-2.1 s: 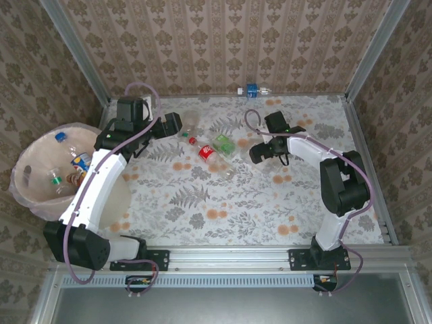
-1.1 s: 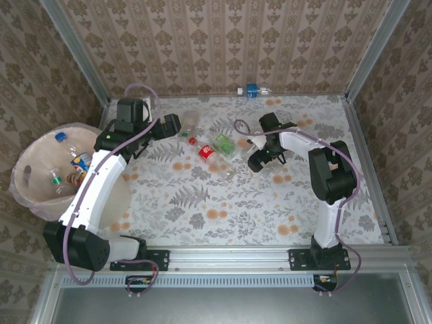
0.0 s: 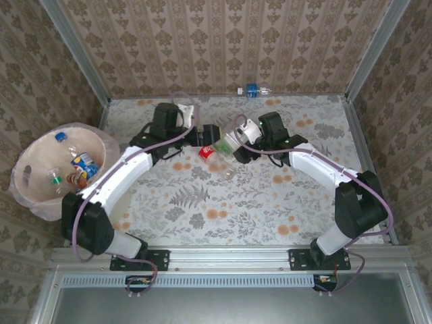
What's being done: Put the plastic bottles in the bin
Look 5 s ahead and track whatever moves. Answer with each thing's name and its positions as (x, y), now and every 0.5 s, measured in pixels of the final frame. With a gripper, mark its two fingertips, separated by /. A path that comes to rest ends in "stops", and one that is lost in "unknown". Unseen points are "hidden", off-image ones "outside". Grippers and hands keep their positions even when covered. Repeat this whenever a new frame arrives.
clear bottle with white cap: (233, 140) (228, 141) (216, 137) (192, 126) hidden hidden hidden hidden hidden (78, 189) (78, 189)
robot's left gripper: (202, 134)/(220, 133) (216, 136)/(229, 134) (212, 135)/(222, 133) (157, 120)/(169, 117) (79, 116)/(98, 108) (25, 140)/(41, 124) (41, 143)/(59, 125) (97, 120)/(123, 108) (141, 103)/(167, 97) (172, 118)/(194, 114) (172, 120)/(192, 119)
robot's right gripper: (236, 152)/(249, 139) (223, 151)/(235, 138) (220, 152)/(234, 136) (234, 140)/(253, 122) (240, 135)/(263, 118) (240, 136)/(262, 120) (238, 139)/(259, 124) (251, 117)/(273, 114) (260, 101)/(281, 106) (258, 104)/(276, 112) (266, 111)/(285, 118)

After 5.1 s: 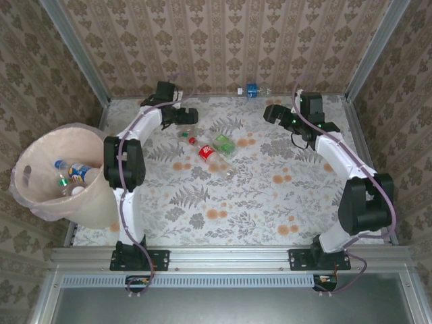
clear bottle with green cap: (190, 124) (190, 124) (185, 123) (179, 120) (174, 117) (128, 126) hidden hidden hidden (60, 181) (60, 181)
robot's left gripper: (174, 120)/(194, 119) (182, 122)/(198, 124) (182, 127)/(193, 128) (172, 106)/(184, 107) (175, 97)/(190, 99) (122, 100)/(140, 99) (61, 123)/(79, 114) (21, 166)/(44, 144) (50, 146)/(77, 127) (114, 116)/(143, 108) (151, 124)/(175, 118)
robot's right gripper: (267, 113)/(287, 120) (276, 122)/(296, 130) (275, 132)/(294, 138) (255, 146)/(275, 145) (255, 146)/(274, 144) (256, 147)/(276, 146) (255, 148)/(276, 147) (253, 142)/(273, 140) (250, 141)/(270, 141) (246, 144)/(266, 143) (235, 145)/(255, 143)

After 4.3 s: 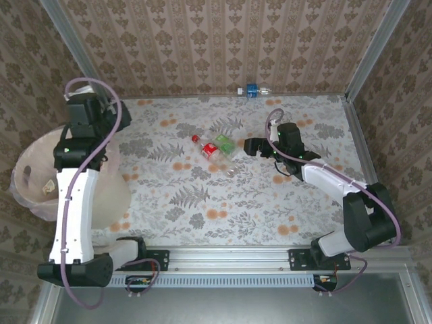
green-label bottle: (221, 142) (221, 142) (221, 142) (221, 143) hidden (257, 142) (250, 142) (244, 142) (237, 140) (232, 139) (221, 139)
red-label cola bottle: (215, 156) (215, 156) (215, 156) (213, 158) (203, 166) (204, 175) (207, 176) (211, 177) (215, 176) (216, 176) (212, 177)
robot's left gripper: (89, 121)/(118, 109) (147, 116)/(173, 111) (152, 131)/(176, 124) (164, 145)/(185, 136) (176, 149)/(196, 140) (187, 157)/(205, 147) (193, 157)/(211, 148) (196, 152)/(214, 143) (219, 138)/(236, 134) (225, 139)/(238, 136) (222, 138)/(232, 136)
robot's right gripper: (247, 143)/(266, 143) (242, 145)/(261, 145) (223, 146)/(242, 142) (216, 144)/(234, 140) (231, 149)/(245, 147) (252, 152)/(264, 152) (252, 156)/(264, 156) (244, 157)/(255, 155) (234, 154)/(244, 150) (225, 154)/(234, 148) (220, 156)/(237, 146)

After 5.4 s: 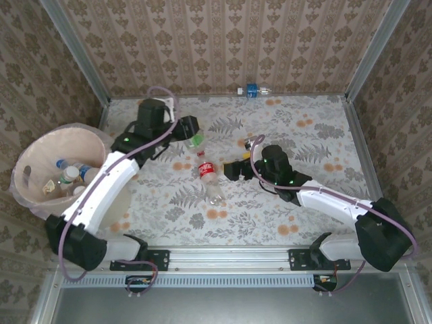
green-label bottle: (193, 134) (115, 131) (88, 150) hidden hidden hidden hidden hidden (83, 154) stops
red-label cola bottle: (210, 178) (211, 178) (215, 176) (215, 176) (214, 177) (213, 177) (214, 176) (222, 170) (233, 156) (237, 138) (234, 129)
robot's left gripper: (184, 126)/(196, 124) (96, 120)/(114, 114) (57, 144)/(75, 132) (63, 147)/(88, 128) (86, 131)/(112, 117) (127, 120)/(152, 111) (137, 118)/(161, 110) (144, 120)/(167, 112) (168, 125)/(188, 118) (204, 132)/(222, 130) (223, 137)/(239, 137)
robot's right gripper: (224, 164)/(242, 156) (228, 162)/(248, 158) (225, 163)/(245, 158) (214, 176)/(233, 167) (206, 193)/(225, 179) (209, 197)/(227, 183) (214, 197)/(229, 186) (219, 192)/(231, 185) (232, 180)/(244, 175) (231, 162)/(241, 158) (224, 157)/(233, 153)

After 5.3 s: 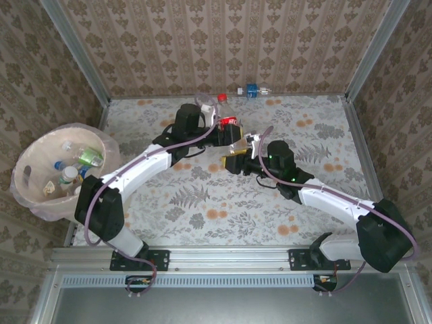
red-label cola bottle: (231, 128) (228, 126) (211, 126) (178, 122) (124, 114) (87, 134) (51, 154) (59, 164) stops
robot's left gripper: (231, 135)/(243, 134) (231, 131)/(240, 130) (212, 127)/(223, 126) (176, 122)/(190, 121) (116, 115)/(134, 110) (47, 133)/(67, 123) (40, 152)/(57, 140) (59, 163)/(79, 149) (55, 143)/(78, 126) (64, 155)/(82, 143) (56, 151)/(79, 134)
robot's right gripper: (222, 158)/(230, 154) (221, 161)/(232, 155) (230, 157)/(249, 148) (249, 143)/(271, 143) (250, 146)/(273, 146) (246, 143)/(269, 141) (240, 143)/(262, 141) (239, 145)/(262, 142) (236, 144)/(258, 142) stops

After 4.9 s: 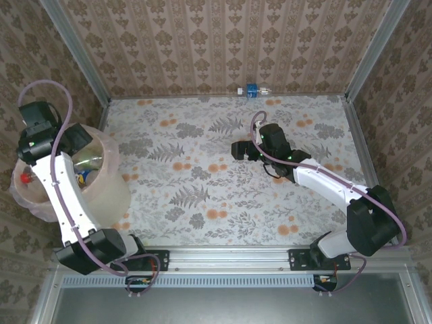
small blue-label water bottle: (254, 90) (254, 90) (254, 90) (254, 90) (254, 90) (245, 91) (227, 93) hidden (206, 107) stops
robot's left gripper: (60, 153)/(81, 138) (86, 124)/(114, 110) (165, 98)/(190, 95) (193, 98)/(213, 94) (197, 89)/(216, 85) (199, 84)/(216, 80) (202, 94)/(216, 85) (193, 105)/(207, 93) (193, 106)/(207, 94) (198, 115)/(213, 107) (196, 115)/(208, 110)
robot's right gripper: (235, 146)/(257, 145) (246, 129)/(268, 130) (268, 111)/(286, 119) (269, 88)/(284, 99) (265, 73)/(277, 84) (255, 82)/(265, 92) (225, 92)/(235, 98) (204, 98)/(214, 101) (213, 92)/(223, 96) (210, 95)/(221, 99) (216, 105)/(230, 108)

